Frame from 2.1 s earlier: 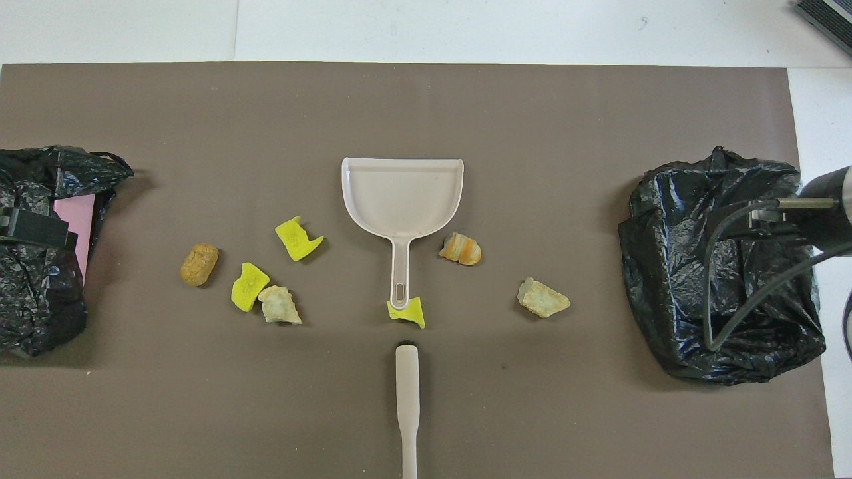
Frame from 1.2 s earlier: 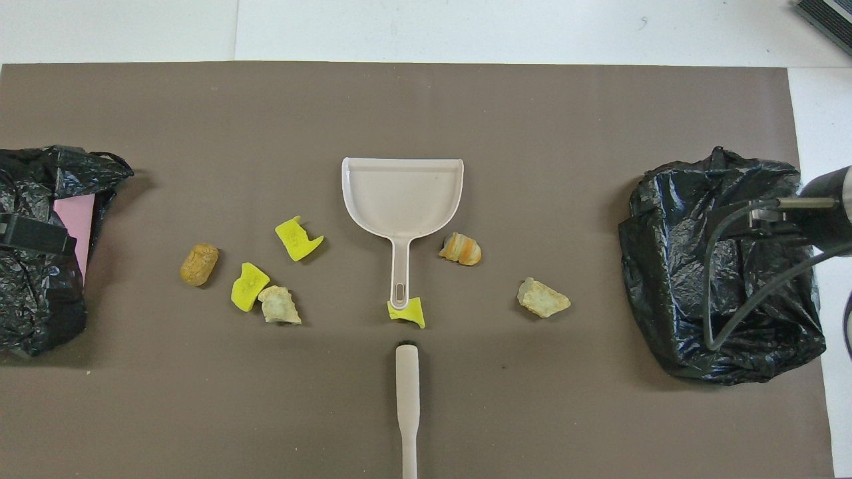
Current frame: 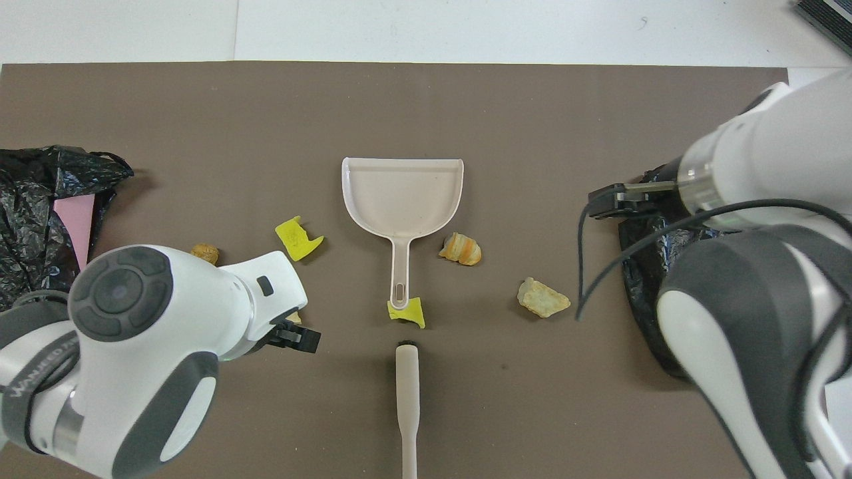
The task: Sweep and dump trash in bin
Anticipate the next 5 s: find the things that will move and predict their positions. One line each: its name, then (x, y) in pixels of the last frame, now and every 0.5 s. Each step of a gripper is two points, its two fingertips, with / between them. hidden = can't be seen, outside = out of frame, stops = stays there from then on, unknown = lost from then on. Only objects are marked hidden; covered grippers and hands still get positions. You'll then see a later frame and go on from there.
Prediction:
beige dustpan: (402, 210) (402, 210) (402, 210) (402, 210) (402, 210) (402, 210) (402, 210) (402, 210) (393, 200) (384, 189) (395, 204)
beige hand brush: (407, 415) (407, 415) (407, 415) (407, 415) (407, 415) (407, 415) (407, 415) (406, 415) (375, 401) (344, 386) (285, 349)
robot's left gripper: (303, 336)/(245, 320) (389, 394)/(335, 383) (437, 452)/(384, 443) (432, 454)/(381, 447) (426, 452)/(386, 447) (424, 453)/(392, 450) (424, 456)/(393, 454) (413, 458)/(399, 457) (396, 447)/(382, 447) (354, 413)/(339, 415) (299, 374)/(284, 377)
robot's right gripper: (667, 209)/(599, 210) (523, 223)/(463, 222) (436, 230)/(382, 228) (418, 238)/(366, 237) (425, 259)/(376, 258) (427, 269)/(384, 268) (422, 273)/(387, 272) (408, 274)/(391, 273) (408, 265)/(391, 266) (437, 247)/(422, 257) (467, 229)/(459, 245)

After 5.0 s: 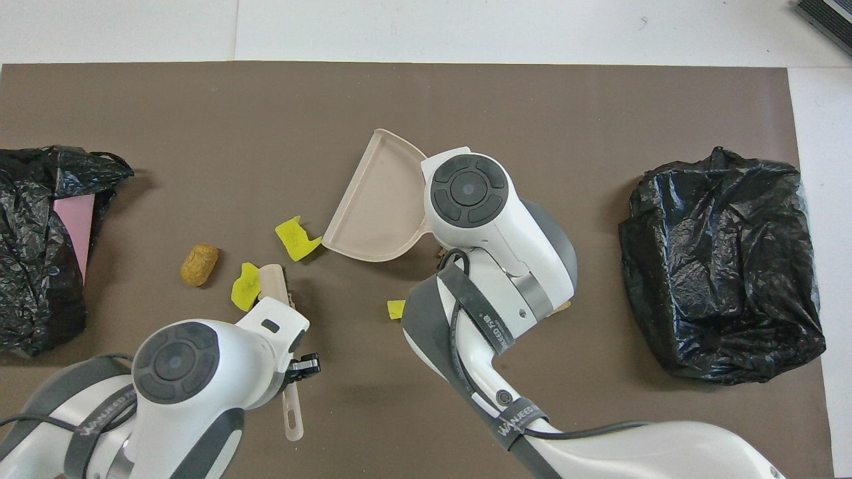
beige dustpan: (395, 205) (396, 223) (397, 240) stops
beige hand brush: (282, 347) (231, 341) (180, 334) (241, 340) (282, 294) (269, 277) (208, 280) (196, 282) (251, 268) (310, 273) (326, 270)
brown nugget: (200, 263) (200, 263) (200, 263) (219, 260) hidden hidden (225, 253) (236, 248) (280, 238) (344, 243) (374, 247)
L-shaped yellow sponge scrap: (298, 239) (298, 239) (298, 239) (298, 239) (309, 220) (316, 210) (317, 209) (316, 209) (319, 207) (348, 204) (373, 204)
chunky yellow sponge scrap: (249, 286) (249, 286) (249, 286) (253, 284) (286, 245) (290, 236) (290, 236) (290, 236) (307, 232) (366, 228) (400, 229)
pale cream chunk: hidden hidden (280, 305) (280, 305) (308, 269) (314, 262) (314, 262) (314, 262) (322, 264) (356, 273) (378, 280)
robot's left gripper: (295, 372)/(281, 376) (224, 344)/(210, 351) (194, 354)/(181, 362) (261, 355)/(248, 363) (308, 307)/(298, 317) (294, 289)/(282, 299) (207, 299)/(193, 305) (198, 311)/(184, 315) (257, 290)/(244, 290) (326, 305)/(313, 303) (338, 301)/(325, 301)

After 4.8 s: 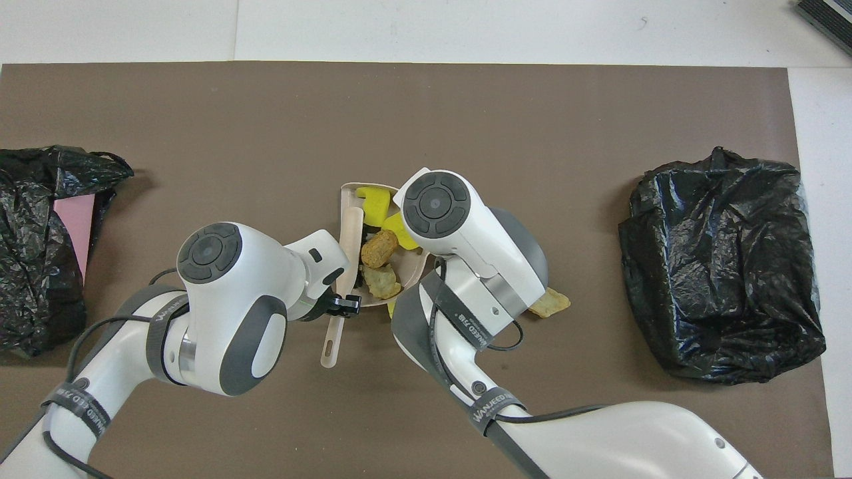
beige dustpan: (391, 245) (393, 241) (421, 210) (494, 189) (613, 186) (725, 218) (770, 255) (779, 265) (783, 260) (793, 256) (803, 250)
beige hand brush: (342, 281) (302, 253) (297, 282) (345, 359) (370, 393) (376, 396) stops
brown nugget: (379, 247) (366, 247) (394, 221) (466, 201) (588, 200) (701, 233) (744, 271) (748, 282) (718, 278) (703, 269) (703, 269)
L-shaped yellow sponge scrap: (374, 205) (371, 202) (400, 172) (471, 146) (591, 141) (700, 175) (736, 216) (739, 228) stops
chunky yellow sponge scrap: (401, 230) (399, 226) (430, 197) (504, 174) (628, 171) (740, 200) (783, 237) (788, 246) (772, 243) (774, 246) (769, 259)
pale cream chunk: (381, 281) (374, 278) (402, 250) (476, 231) (599, 234) (715, 265) (759, 302) (767, 313) (734, 316) (722, 327) (722, 327)
robot's left gripper: (347, 309)/(334, 308) (307, 282)/(294, 283) (305, 307)/(291, 309) (356, 385)/(342, 387) (383, 427)/(369, 429) (380, 373)/(331, 383) (324, 294)/(271, 305) (244, 243)/(187, 249) (147, 234)/(82, 234) (95, 233)/(20, 232) (92, 233)/(18, 231)
robot's right gripper: (463, 233)/(463, 250) (466, 229)/(465, 246) (497, 199)/(496, 217) (587, 174)/(587, 193) (721, 170)/(722, 191) (851, 191)/outside outside outside outside outside outside

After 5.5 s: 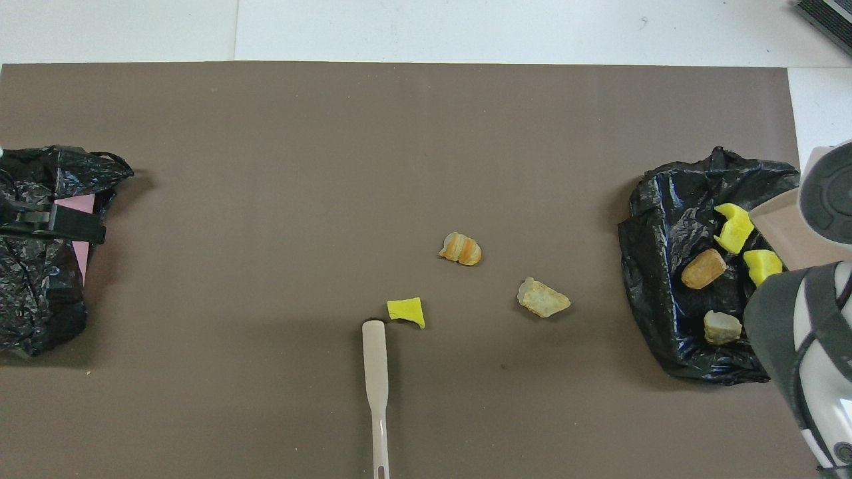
beige dustpan: (812, 243) (808, 217) (726, 178) (617, 143) (506, 123) (430, 140) (384, 167) (366, 189) stops
robot's left gripper: (95, 233)/(21, 230) (94, 243)/(19, 240) (96, 250)/(21, 246) (98, 258)/(22, 254) (99, 264)/(24, 260) (102, 269)/(27, 266) (115, 275)/(42, 270) (117, 274)/(45, 269) (122, 268)/(50, 263) (180, 247)/(115, 238) (261, 225)/(202, 217)
robot's right gripper: outside outside outside (704, 156)/(690, 178) (554, 172)/(534, 184) (446, 204)/(426, 208) (381, 231)/(362, 232) (373, 242)/(355, 242) (384, 242)/(352, 242) (404, 272)/(355, 273) (409, 383)/(361, 388)

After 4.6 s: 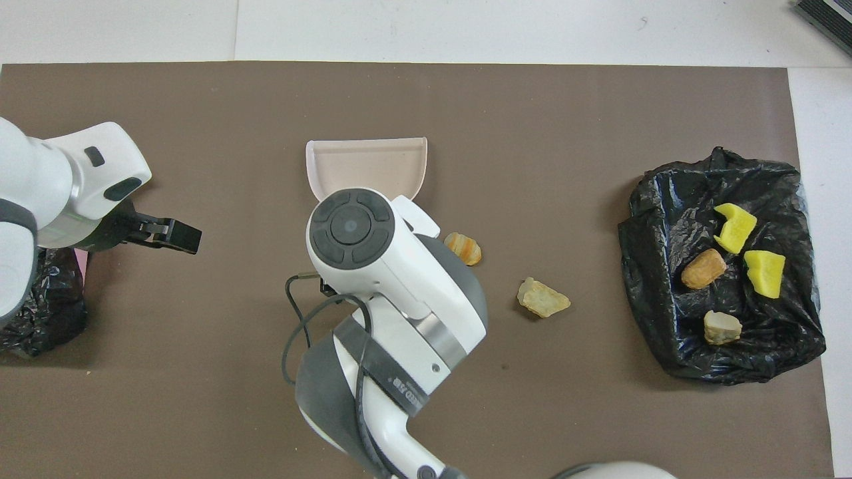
beige dustpan: (367, 192) (367, 192) (367, 192) (367, 192) (363, 187) (347, 168) (325, 156) (309, 154) (308, 183) (318, 236) (330, 278)
beige hand brush: hidden hidden (377, 397) (377, 397) (376, 397) (384, 394) (454, 365) (540, 343) (575, 342) (555, 345) (504, 340)
pale yellowish wedge chunk: (542, 298) (542, 298) (542, 298) (542, 298) (542, 298) (542, 298) (542, 298) (542, 298) (542, 298) (535, 294) (501, 282)
robot's left gripper: (193, 243)/(128, 234) (277, 223)/(220, 215) (352, 225)/(301, 219) (392, 244)/(345, 242) (373, 247)/(356, 247) (352, 227)/(335, 227) (290, 219)/(274, 213) (254, 215)/(240, 204) (237, 217)/(230, 202) (238, 259)/(235, 242) (244, 293)/(244, 276)
robot's right gripper: (405, 291)/(355, 293) (411, 395)/(363, 401) (405, 435)/(360, 440) (402, 451)/(360, 457) (395, 453)/(367, 458) (387, 458)/(372, 460) (461, 435)/(444, 435) (541, 405)/(525, 402) (579, 404)/(564, 399) (552, 401)/(537, 396) (503, 393)/(489, 390)

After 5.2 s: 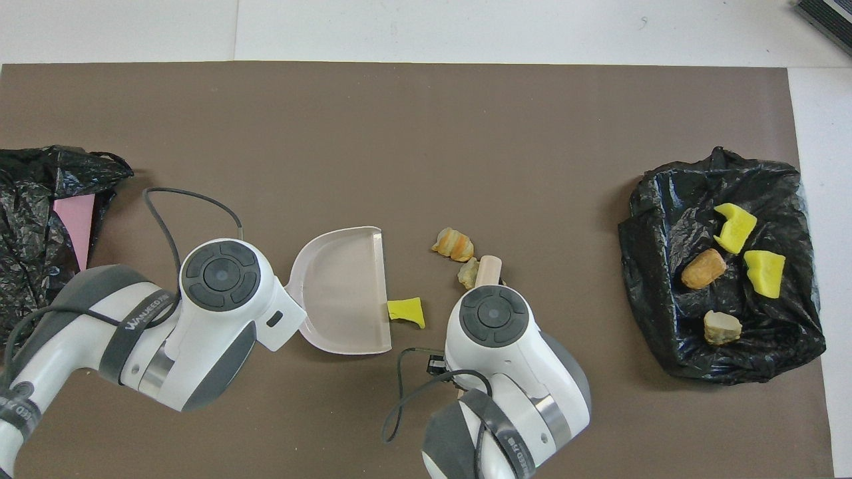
beige dustpan: (335, 293) (360, 293) (363, 285) (358, 266) (353, 252) (355, 256) (357, 258) (355, 256) (342, 243) (305, 223) (252, 213)
beige hand brush: (477, 334) (427, 339) (409, 343) (417, 309) (449, 243) (443, 247) (438, 253) hidden (417, 290) (409, 349) (405, 406)
small yellow sponge scrap: (406, 311) (400, 311) (374, 325) (371, 307) (367, 295) (369, 297) (367, 295) (361, 288) (342, 275) (297, 255) (241, 245)
orange-striped bread piece: (453, 245) (433, 232) (433, 232) (433, 232) hidden hidden hidden hidden (375, 246) (337, 227) (285, 218)
pale yellowish wedge chunk: (474, 275) (422, 281) (385, 296) (380, 277) (375, 263) (377, 266) (373, 265) (365, 257) (348, 243) (306, 221) (252, 212)
robot's left gripper: (253, 306)/(252, 288) (285, 314)/(283, 297) (291, 310)/(288, 293) (288, 296)/(284, 280) (280, 279)/(277, 262) (281, 282)/(278, 265) (285, 283)/(282, 267) (290, 282)/(286, 266) (265, 269)/(263, 253) (218, 239)/(216, 222) (134, 226)/(134, 208)
robot's right gripper: (474, 384)/(460, 381) (441, 390)/(426, 390) (420, 401)/(405, 403) (432, 368)/(417, 370) (467, 282)/(453, 285) (486, 269)/(473, 273) (454, 305)/(441, 310) (441, 314)/(427, 318) (439, 332)/(424, 335) (422, 411)/(406, 412) (411, 472)/(397, 473)

